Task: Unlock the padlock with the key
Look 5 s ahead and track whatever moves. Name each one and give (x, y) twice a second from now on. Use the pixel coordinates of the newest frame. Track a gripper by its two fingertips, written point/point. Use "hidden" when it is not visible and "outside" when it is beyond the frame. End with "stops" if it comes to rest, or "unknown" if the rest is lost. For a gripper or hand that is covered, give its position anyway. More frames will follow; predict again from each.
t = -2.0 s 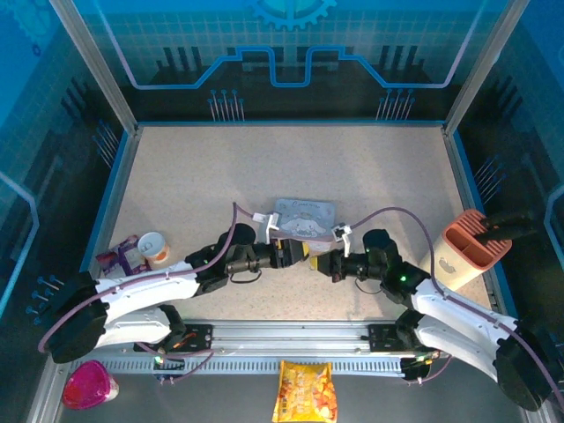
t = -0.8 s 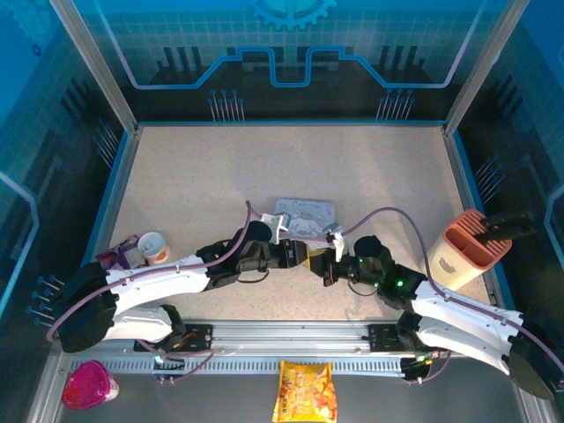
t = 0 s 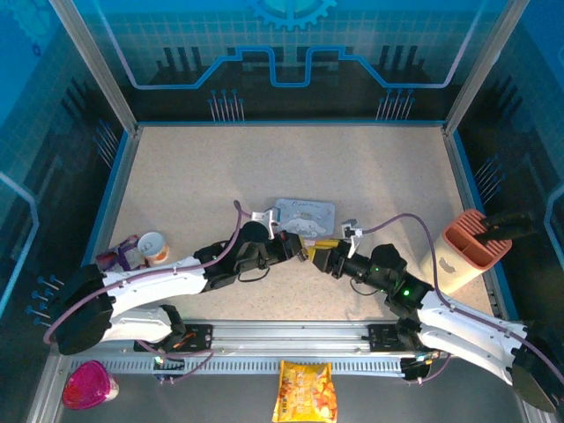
small silver key: (309, 244) (310, 238) (311, 235) (311, 234) (312, 234) (312, 234) (322, 238) (334, 243) stops
robot's left gripper: (303, 241)/(303, 241) (308, 233)/(309, 233) (311, 227)/(311, 227) (312, 226)/(312, 226) (309, 224)/(309, 224) (309, 224)/(309, 224) (285, 232)/(298, 228) (281, 264)/(300, 263) (298, 258)/(313, 258) (300, 248)/(316, 250) (292, 252)/(311, 254)
robot's right gripper: (310, 247)/(316, 243) (311, 238)/(314, 236) (311, 238)/(313, 237) (311, 238)/(312, 237) (311, 239)/(312, 238) (312, 239)/(312, 239) (328, 240)/(329, 240) (337, 248)/(337, 248) (335, 252)/(335, 252) stops

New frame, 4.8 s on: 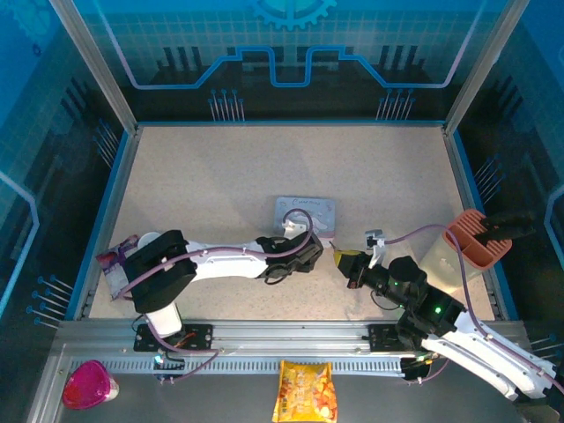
small silver key: (333, 246) (335, 247) (336, 249) (336, 250) (331, 253) (321, 258) (317, 258) (314, 256) (313, 253) stops
robot's left gripper: (290, 253)/(308, 255) (297, 250)/(315, 253) (298, 247)/(311, 248) (300, 247)/(309, 248) (299, 239)/(307, 238) (301, 244)/(309, 242) (300, 248)/(307, 244) (301, 244)/(307, 239) stops
robot's right gripper: (336, 253)/(337, 253) (336, 254)/(336, 253) (337, 254)/(337, 254) (340, 255)/(340, 255) (334, 266)/(334, 266) (323, 266)/(324, 266) (318, 261)/(318, 261) (315, 261)/(315, 260) (316, 258)/(316, 258) stops

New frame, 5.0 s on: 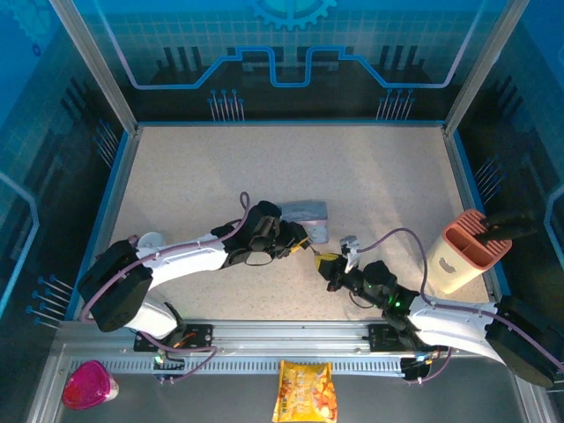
robot's left gripper: (302, 242)/(307, 237) (301, 242)/(307, 237) (302, 242)/(307, 237) (302, 243)/(307, 237) (303, 241)/(308, 236) (305, 241)/(310, 236) (305, 243)/(310, 238) (306, 243)/(312, 239) (309, 243)/(315, 239) (309, 244)/(316, 240) (313, 245)/(320, 242)

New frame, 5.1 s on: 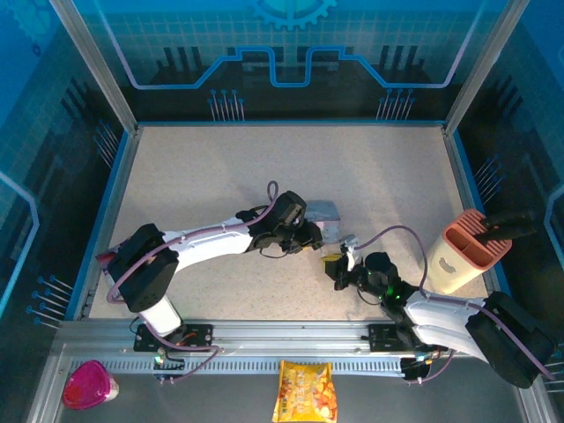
small dark padlock: (315, 244) (316, 245) (316, 247) (316, 248) (316, 249) (316, 250) (316, 251) (316, 252) (313, 254) (304, 257) (296, 253)
small silver key: (323, 255) (323, 255) (322, 257) (321, 258) (321, 259) (321, 259) (321, 258) (322, 257) (319, 260) (310, 264) (300, 261)
robot's left gripper: (313, 245)/(320, 242) (314, 245)/(321, 243) (313, 246)/(321, 244) (313, 248)/(320, 246) (312, 248)/(320, 247) (312, 249)/(319, 246) (311, 251)/(318, 247) (313, 253)/(320, 249) (312, 253)/(319, 249) (298, 261)/(305, 258) (292, 254)/(299, 250)
robot's right gripper: (324, 258)/(324, 258) (323, 259)/(324, 259) (323, 260)/(324, 260) (322, 262)/(322, 262) (322, 262)/(323, 262) (324, 261)/(325, 261) (325, 258)/(325, 258) (322, 258)/(323, 258) (321, 256)/(325, 254) (316, 255)/(324, 247) (303, 264)/(311, 253)

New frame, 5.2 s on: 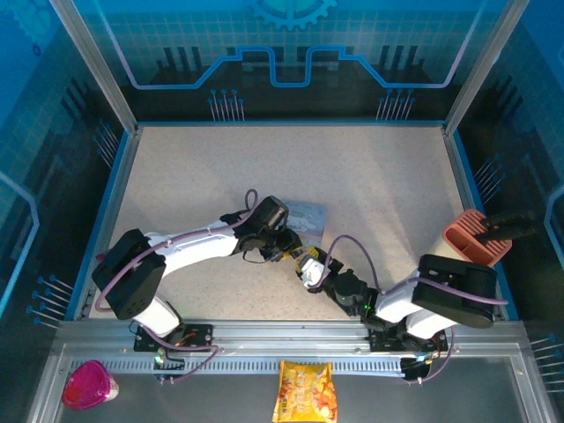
blue and pink tin box: (297, 224) (291, 223) (287, 222) (285, 222) stops
robot's left gripper: (292, 252)/(298, 248) (289, 246)/(295, 241) (288, 244)/(294, 239) (288, 243)/(294, 237) (287, 244)/(292, 238) (286, 242)/(292, 237) (285, 243)/(291, 238) (284, 244)/(290, 239) (286, 247)/(291, 242) (285, 249)/(291, 244) (286, 248)/(287, 248)
robot's right gripper: (300, 259)/(308, 249) (296, 258)/(303, 250) (295, 254)/(300, 248) (297, 250)/(302, 245) (298, 250)/(303, 244) (300, 247)/(302, 246) (295, 249)/(300, 244) (294, 247)/(297, 244) (296, 252)/(298, 250) (296, 255)/(297, 254) (299, 270)/(304, 265)

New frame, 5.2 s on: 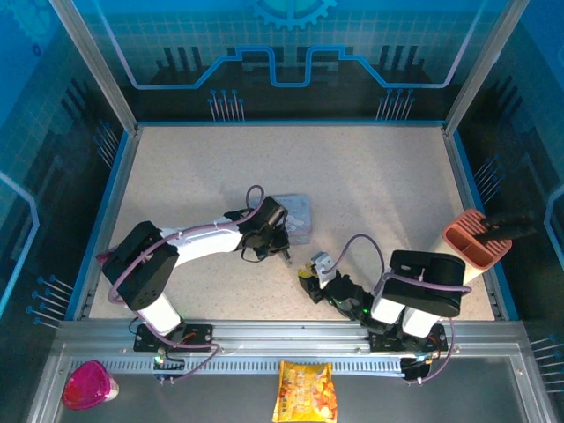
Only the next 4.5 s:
blue and pink tin box: (281, 220) (280, 220) (281, 220) (282, 219) (282, 219) (282, 219) (282, 219) (285, 219) (288, 219) (293, 219)
small dark padlock: (285, 252) (280, 254) (280, 254) (281, 253) (279, 251) (276, 249) (275, 248) (283, 247) (290, 245) (298, 244)
small silver key: (288, 262) (279, 264) (279, 264) (278, 262) (275, 261) (270, 256) (269, 255) (278, 254) (282, 251) (291, 251)
robot's left gripper: (283, 247)/(284, 247) (265, 244)/(280, 241) (240, 218)/(262, 214) (247, 220)/(268, 215) (248, 221)/(268, 216) (247, 221)/(267, 216) (245, 223)/(265, 216) (247, 227)/(266, 219) stops
robot's right gripper: (301, 270)/(307, 265) (298, 257)/(306, 252) (298, 258)/(306, 258) (284, 254)/(290, 255) (280, 251)/(286, 251) (279, 248)/(286, 249) (281, 247)/(283, 248) (291, 247)/(292, 247) (296, 244)/(296, 244) (305, 243)/(305, 244)

